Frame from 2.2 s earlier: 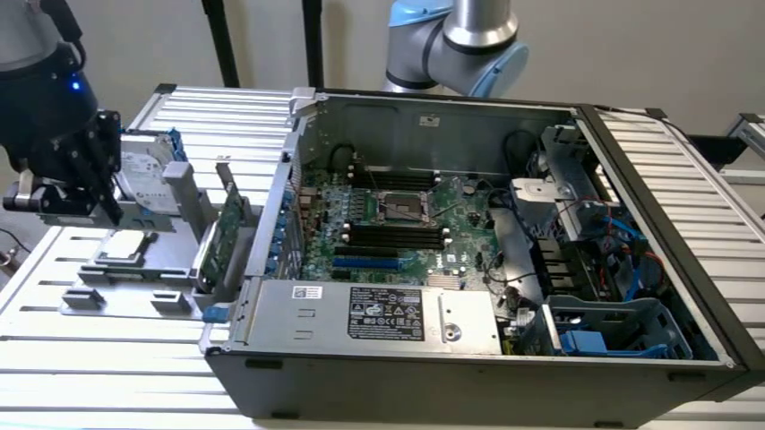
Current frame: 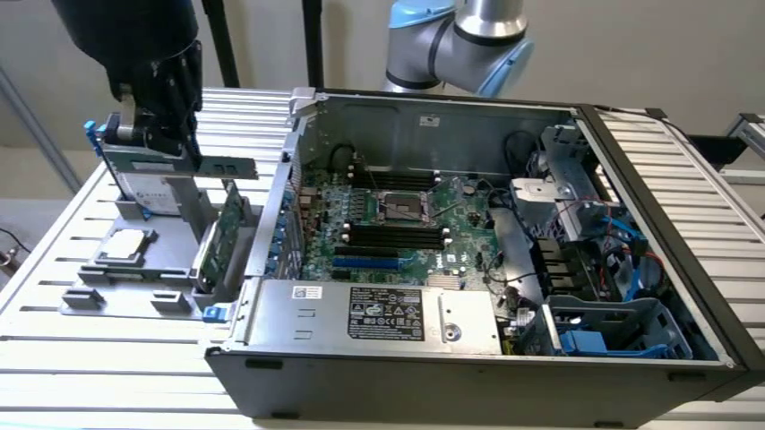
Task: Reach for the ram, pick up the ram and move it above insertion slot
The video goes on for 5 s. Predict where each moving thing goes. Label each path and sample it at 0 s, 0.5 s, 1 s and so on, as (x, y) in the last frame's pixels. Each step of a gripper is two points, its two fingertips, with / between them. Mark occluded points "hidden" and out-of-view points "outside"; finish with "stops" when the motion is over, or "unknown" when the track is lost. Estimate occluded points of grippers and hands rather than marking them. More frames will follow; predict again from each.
green RAM stick: (180, 165) (204, 164) (227, 164) (249, 164) (267, 164) (282, 165) (295, 166) (311, 168) (327, 169) (342, 172) (357, 174)
gripper: (200, 161)/(199, 163) (225, 159)/(225, 162) (248, 159)/(247, 162) (269, 160)/(269, 162) (287, 160)/(287, 163) (302, 161)/(301, 163) (313, 163)/(313, 165) (329, 164)/(329, 167) (345, 166)/(345, 169) (360, 169)/(360, 171) (375, 171)/(375, 174)

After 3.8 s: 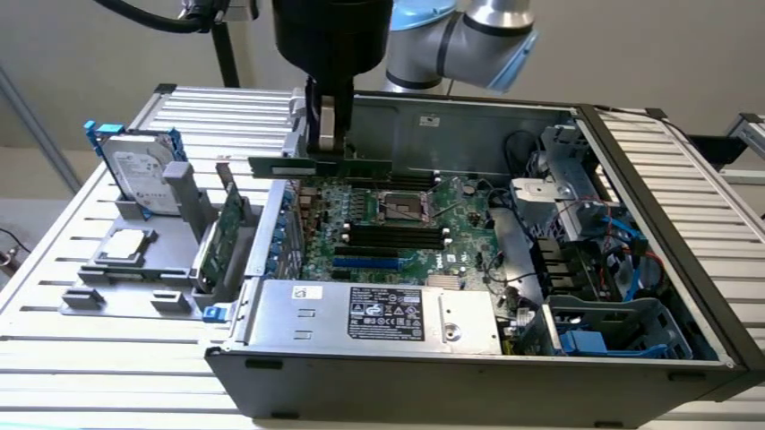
green RAM stick: (320, 168) (336, 171) (351, 173) (367, 175) (382, 177) (391, 177) (395, 175) (399, 173) (400, 170) stops
gripper: (339, 165)/(339, 168) (354, 168)/(354, 170) (369, 170)/(369, 172) (383, 172)/(383, 175) (398, 174)/(398, 177) (410, 174)/(410, 176) (413, 172)/(414, 174) (414, 170)/(414, 173) (414, 168)/(414, 171) stops

